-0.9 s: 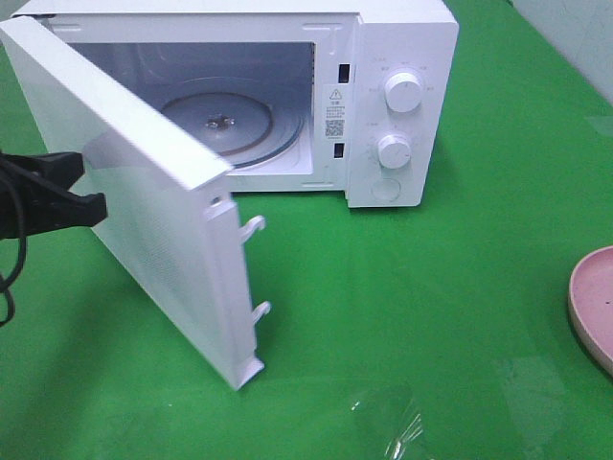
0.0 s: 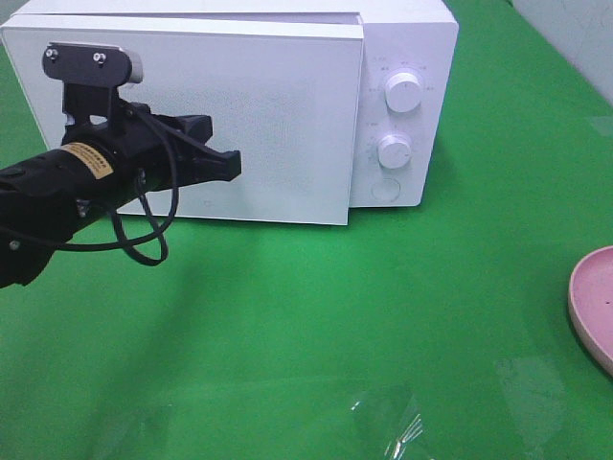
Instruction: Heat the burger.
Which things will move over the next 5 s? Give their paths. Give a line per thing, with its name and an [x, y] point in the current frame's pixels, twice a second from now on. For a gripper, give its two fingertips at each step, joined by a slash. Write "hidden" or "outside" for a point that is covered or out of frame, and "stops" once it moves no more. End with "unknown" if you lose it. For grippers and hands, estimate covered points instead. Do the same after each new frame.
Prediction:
black robot gripper: [210, 126]/[239, 164] [252, 109]/[283, 142] [286, 98]/[319, 129] [308, 100]/[342, 132] [325, 170]/[345, 196] [298, 264]/[306, 295] [218, 242]/[231, 287] outside outside outside outside

